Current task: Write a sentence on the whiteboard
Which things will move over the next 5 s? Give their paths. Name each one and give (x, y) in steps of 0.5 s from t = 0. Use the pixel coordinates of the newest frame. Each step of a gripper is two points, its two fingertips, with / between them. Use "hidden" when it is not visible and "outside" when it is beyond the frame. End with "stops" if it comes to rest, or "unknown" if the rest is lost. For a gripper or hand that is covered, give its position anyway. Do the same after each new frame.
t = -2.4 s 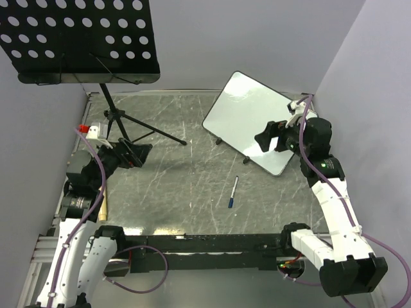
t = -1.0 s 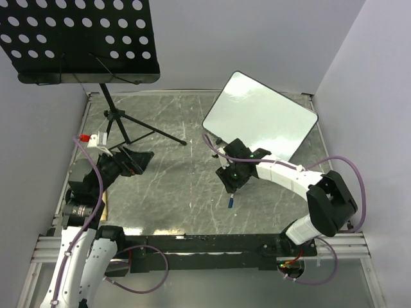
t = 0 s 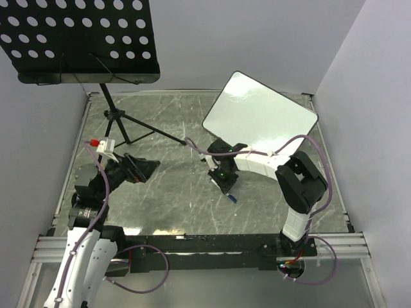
white marker pen: (222, 189) (215, 182) (217, 182) (220, 177) (217, 178) (215, 179) (214, 179) (213, 180) (212, 179) (211, 169) (209, 168)
blue marker cap: (232, 199) (229, 187) (231, 186) (234, 184) (230, 184) (227, 184) (225, 185) (225, 186) (225, 184) (225, 170) (223, 169)
robot's left gripper: (145, 159)/(158, 161) (153, 164)/(164, 169) (156, 167)/(165, 172) (176, 176)/(182, 173) (197, 172)/(205, 171) (204, 170)/(208, 170) (207, 174)/(211, 175) (208, 176)/(211, 176) (208, 175)/(208, 175) (201, 163)/(202, 164) (203, 165)/(203, 166)
robot's right gripper: (224, 192)/(225, 191) (220, 186)/(221, 185) (221, 185)/(222, 182) (222, 175)/(222, 175) (218, 178)/(218, 178) (216, 182)/(216, 182) (214, 181)/(214, 180) (215, 181)/(215, 181) (216, 187)/(217, 171) (226, 184)/(223, 161) (217, 174)/(214, 165)

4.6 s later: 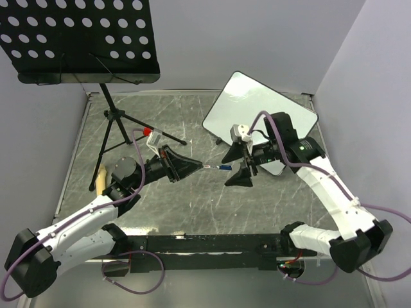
white marker pen: (211, 167) (209, 168) (207, 169) (205, 170) (204, 171) (202, 171) (200, 170) (201, 170) (199, 169) stops
blue marker cap: (225, 167) (223, 169) (221, 171) (219, 173) (217, 174) (215, 174) (214, 173) (214, 171) (215, 168) (212, 167) (211, 165)
robot's left gripper: (201, 163)/(202, 164) (203, 165)/(203, 166) (202, 165)/(202, 166) (202, 165)/(204, 172) (204, 168)/(205, 174) (204, 169)/(205, 173) (201, 169)/(203, 172) (202, 169)/(203, 170) (201, 168)/(201, 169) (193, 169)/(193, 170) (192, 167)/(193, 169)
robot's right gripper: (225, 183)/(222, 162) (216, 174)/(214, 166) (212, 174)/(211, 172) (210, 175)/(210, 174) (208, 178)/(208, 177) (207, 177)/(207, 175) (206, 175)/(206, 174) (206, 175)/(206, 173) (209, 182)/(205, 165) (221, 172)/(217, 151) (220, 175)/(215, 154)

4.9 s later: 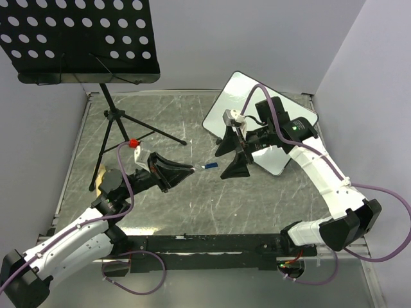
white marker pen: (196, 169) (196, 168) (196, 167) (195, 168) (195, 168) (194, 168) (190, 169) (182, 166) (175, 160) (173, 157) (172, 159)
blue marker cap: (211, 166) (211, 163) (211, 164) (211, 164) (211, 165) (211, 165) (209, 166) (214, 170) (222, 176) (223, 187) (222, 192)
robot's left gripper: (192, 167)/(193, 169) (192, 166)/(192, 167) (193, 166)/(193, 167) (188, 167)/(189, 168) (189, 167)/(190, 169) (194, 166)/(194, 167) (192, 166)/(193, 167) (174, 163)/(175, 164) (171, 158)/(172, 159) stops
robot's right gripper: (220, 176)/(215, 155) (215, 174)/(209, 155) (208, 170)/(206, 164) (208, 169)/(207, 167) (208, 170)/(207, 168) (207, 171)/(206, 169) (207, 171)/(206, 169) (214, 171)/(214, 169) (225, 182)/(225, 180) (228, 181)/(232, 172) (250, 163)/(263, 148)

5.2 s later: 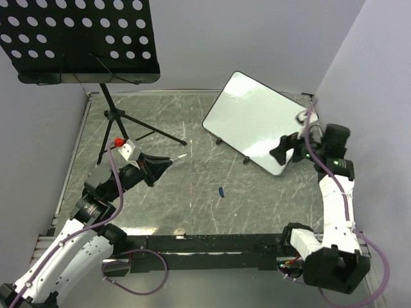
white marker pen: (171, 160) (170, 162) (168, 160) (168, 160) (168, 160) (169, 159) (170, 158) (171, 158) (168, 154) (169, 152) (171, 150)
black-framed whiteboard: (259, 122) (259, 122) (259, 122) (259, 122) (259, 122) (259, 119) (255, 114) (238, 132) (238, 115) (240, 115) (242, 120)
robot's left gripper: (170, 159)/(171, 160) (168, 161)/(169, 162) (166, 159)/(167, 160) (166, 159)/(167, 160) (166, 159)/(167, 160) (166, 158)/(167, 160) (167, 157)/(168, 158) (167, 157)/(167, 158) (164, 152)/(165, 153) (167, 150)/(168, 151) (166, 149)/(167, 150)
robot's right gripper: (270, 151)/(287, 143) (292, 149)/(307, 153) (289, 144)/(297, 148) (285, 138)/(288, 140) (284, 137)/(285, 137) (286, 133)/(286, 133) (287, 130)/(287, 130) (275, 145)/(275, 145) (278, 125)/(278, 125) (280, 120)/(280, 120) (274, 129)/(274, 129)

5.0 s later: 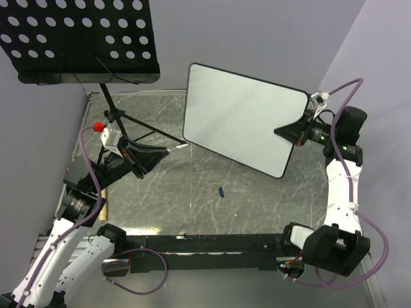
white marker pen: (171, 150) (176, 154) (178, 150) (173, 145) (174, 145) (175, 146) (175, 145) (174, 144) (174, 144) (172, 144) (166, 143)
black-framed whiteboard: (242, 119) (236, 140) (230, 151) (230, 154) stops
robot's left gripper: (166, 149)/(167, 150) (163, 155)/(164, 156) (176, 150)/(178, 150) (168, 146)/(170, 146) (170, 147)/(171, 147) (171, 147)/(172, 148) (171, 147)/(172, 148) (170, 146)/(171, 147) (169, 146)/(171, 146) (169, 146)/(170, 146) (161, 145)/(162, 145)
robot's right gripper: (274, 129)/(274, 129) (266, 149)/(266, 149) (265, 152)/(265, 152) (265, 155)/(265, 155) stops

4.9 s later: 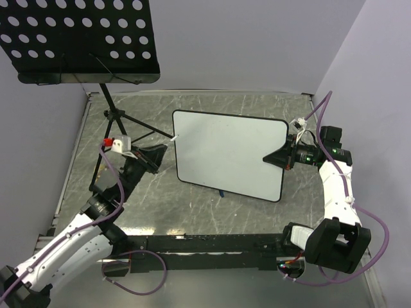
robot's left gripper: (163, 145)/(165, 145) (160, 145)/(161, 145) (160, 145)/(161, 146) (161, 146)/(162, 146) (163, 146)/(164, 146) (164, 147)/(165, 147) (170, 151)/(171, 151) (169, 147)/(170, 147) (168, 143)/(169, 143) (167, 144)/(169, 144) (169, 141)/(170, 141)

